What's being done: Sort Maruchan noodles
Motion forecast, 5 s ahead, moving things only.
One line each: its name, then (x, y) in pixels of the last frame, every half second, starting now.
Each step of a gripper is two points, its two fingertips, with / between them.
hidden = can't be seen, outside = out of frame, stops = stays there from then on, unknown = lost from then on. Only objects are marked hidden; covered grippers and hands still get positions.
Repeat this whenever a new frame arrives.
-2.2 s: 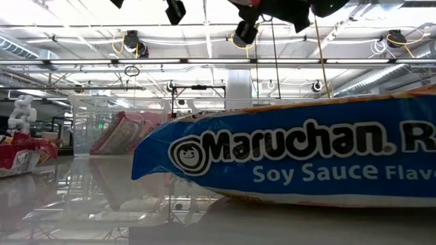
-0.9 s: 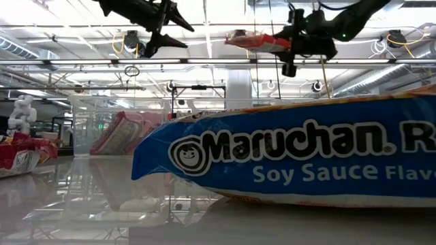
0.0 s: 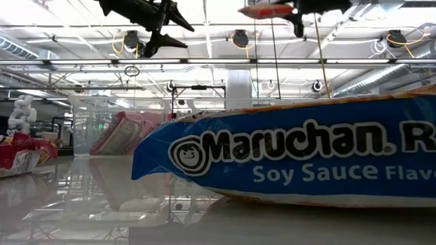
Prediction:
orange ramen packet: (266, 11) (282, 44) (299, 77) (312, 103) hidden hidden hidden hidden hidden hidden hidden
robot's left gripper: (187, 46)/(194, 30) (187, 46)/(193, 31) (188, 45)/(194, 29) (192, 40)/(198, 23) (182, 52)/(190, 36) (158, 67)/(165, 51) (135, 69)/(140, 52) (112, 67)/(113, 48) (108, 65)/(107, 46) (104, 65)/(104, 46) (107, 64)/(107, 46)
robot's right gripper: (271, 6)/(271, 15) (279, 26)/(282, 33) (307, 70)/(309, 74) (316, 94)/(317, 97) (316, 100)/(319, 104) (301, 71)/(308, 76) (299, 5)/(306, 26) outside outside/(366, 38) outside/(377, 125) outside/(404, 170)

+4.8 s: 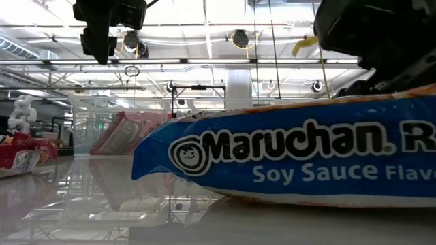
blue soy sauce ramen packet: (308, 150) (304, 137) (300, 124) (271, 96) (252, 77) (249, 71) (251, 67) (249, 65) (245, 65) (225, 69) (214, 56)
robot's left gripper: (103, 65)/(103, 46) (111, 66)/(112, 49) (119, 66)/(122, 49) (184, 33)/(188, 10) (204, 46)/(211, 18) (224, 61)/(230, 38) (237, 74)/(243, 57) (238, 70)/(241, 54) (235, 69)/(237, 61) (208, 79)/(209, 72) (199, 60)/(199, 51)
robot's right gripper: outside/(395, 156) outside/(407, 176) (350, 112)/(349, 113) (275, 50)/(275, 50) (256, 44)/(256, 44) (257, 45)/(257, 45) (255, 40)/(255, 40) (251, 35)/(251, 35) (249, 40)/(249, 41) (251, 23)/(251, 39) (243, 24)/(242, 44)

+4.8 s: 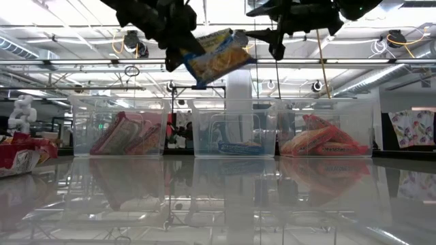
blue soy sauce ramen packet: (215, 57) (213, 55) (216, 56) (219, 59) (222, 68) (226, 81) (229, 94) (230, 109) (226, 124) (222, 139) (221, 142)
robot's left gripper: (203, 62)/(203, 54) (199, 60)/(200, 51) (200, 61)/(200, 53) (200, 62)/(204, 51) (173, 61)/(183, 45) (154, 72)/(166, 58) (152, 73)/(163, 60) (142, 77)/(150, 65) (142, 77)/(149, 64) (121, 90)/(127, 77) (25, 116)/(23, 98)
robot's right gripper: (247, 16)/(246, 33) (233, 30)/(229, 56) (229, 52)/(226, 71) (230, 58)/(228, 65) (233, 58)/(233, 66) (234, 62)/(236, 69) (230, 95)/(233, 102) (235, 98)/(238, 105) (233, 92)/(239, 101) (240, 58)/(244, 67) (237, 26)/(240, 37)

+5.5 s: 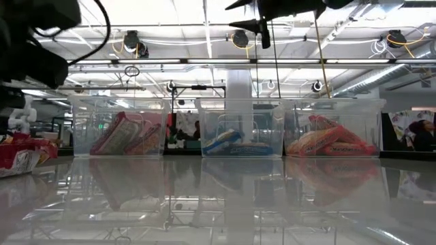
dark red ramen packet: (20, 154) (20, 155) (20, 156) (33, 153) (55, 149) (96, 125) (166, 71) (194, 42) (187, 49) (158, 73) (142, 92)
robot's left gripper: outside outside outside outside outside (57, 118)/(56, 118) (141, 50)/(141, 50) (169, 24)/(170, 24) (168, 33)/(168, 33) (142, 56)/(142, 56) (127, 71)/(127, 71)
robot's right gripper: (227, 11)/(230, 25) outside/(220, 2) outside outside/(219, 2) outside/(224, 13) outside/(224, 12) outside outside outside outside outside/(286, 0)

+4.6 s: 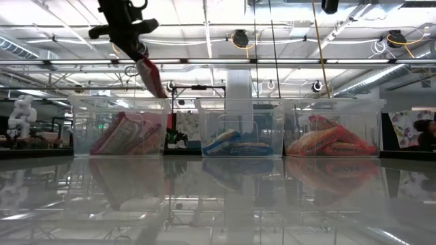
dark red ramen packet: (151, 78) (139, 96) (133, 125) stops
robot's left gripper: (137, 59)/(137, 59) (126, 75)/(126, 75) (129, 86)/(136, 84) (144, 46)/(150, 40) (152, 14)/(156, 7) outside outside (170, 23)/(170, 22) (167, 37)/(167, 37) (154, 58)/(154, 58) (143, 71)/(143, 71)
robot's right gripper: outside outside/(286, 2) outside/(286, 0) outside outside outside outside (301, 6)/(301, 6) (302, 22)/(302, 22) (314, 39)/(314, 39) (320, 45)/(320, 45)

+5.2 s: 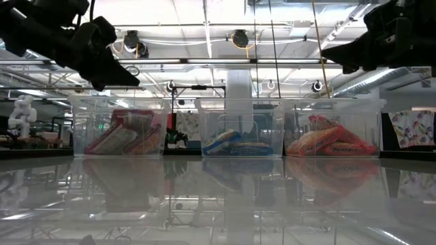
robot's left gripper: (140, 83)/(140, 82) (136, 95)/(136, 94) (128, 89)/(128, 89) (117, 95)/(117, 94) (116, 95)/(116, 94) (118, 93)/(118, 93) (118, 93)/(118, 93) (118, 93)/(118, 93) (118, 88)/(117, 87) (116, 69)/(116, 69) (110, 62)/(110, 62)
robot's right gripper: (321, 53)/(321, 53) (324, 51)/(324, 51) (331, 49)/(331, 49) (333, 53)/(333, 53) (331, 50)/(331, 50) (332, 56)/(332, 56) (337, 54)/(337, 54) (339, 56)/(339, 56) stops

